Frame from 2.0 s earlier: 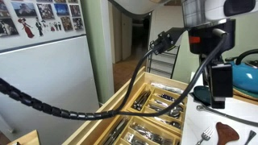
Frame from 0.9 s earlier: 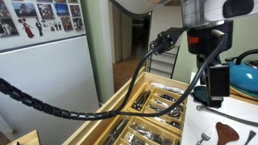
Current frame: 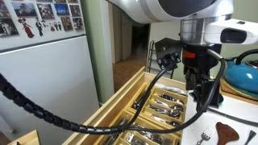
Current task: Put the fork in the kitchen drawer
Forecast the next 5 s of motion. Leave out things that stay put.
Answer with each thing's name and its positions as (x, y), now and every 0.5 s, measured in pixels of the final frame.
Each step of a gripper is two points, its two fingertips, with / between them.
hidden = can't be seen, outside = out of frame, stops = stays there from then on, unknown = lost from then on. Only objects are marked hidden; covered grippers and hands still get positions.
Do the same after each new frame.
gripper: (202, 111)/(190, 91) (201, 113)/(188, 93) (202, 125)/(186, 104) (206, 135)/(187, 113) (206, 143)/(186, 119) outside/(185, 127) outside/(186, 130) outside/(189, 133) outside/(190, 138) outside/(190, 129) outside/(192, 128)

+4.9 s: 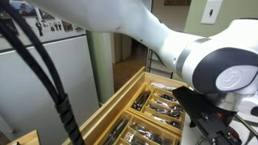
silver fork: hidden hidden hidden hidden hidden (159, 110) (142, 110) (140, 119) (141, 130) (142, 130) (144, 130)
gripper: outside/(193, 128) outside/(193, 135) outside/(196, 142) (191, 134)/(189, 131) (172, 111)/(171, 109) (169, 111)/(168, 109) (149, 113)/(149, 111) (145, 122)/(146, 120) (147, 132)/(147, 130) (146, 136)/(146, 134) (148, 133)/(149, 132)

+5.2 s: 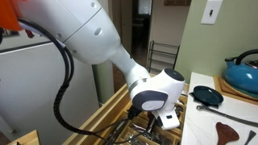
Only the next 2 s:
gripper: (148, 132)/(149, 130) (148, 133)/(151, 126) (152, 128)/(157, 113) (155, 124)/(153, 107) (149, 120)/(140, 105)

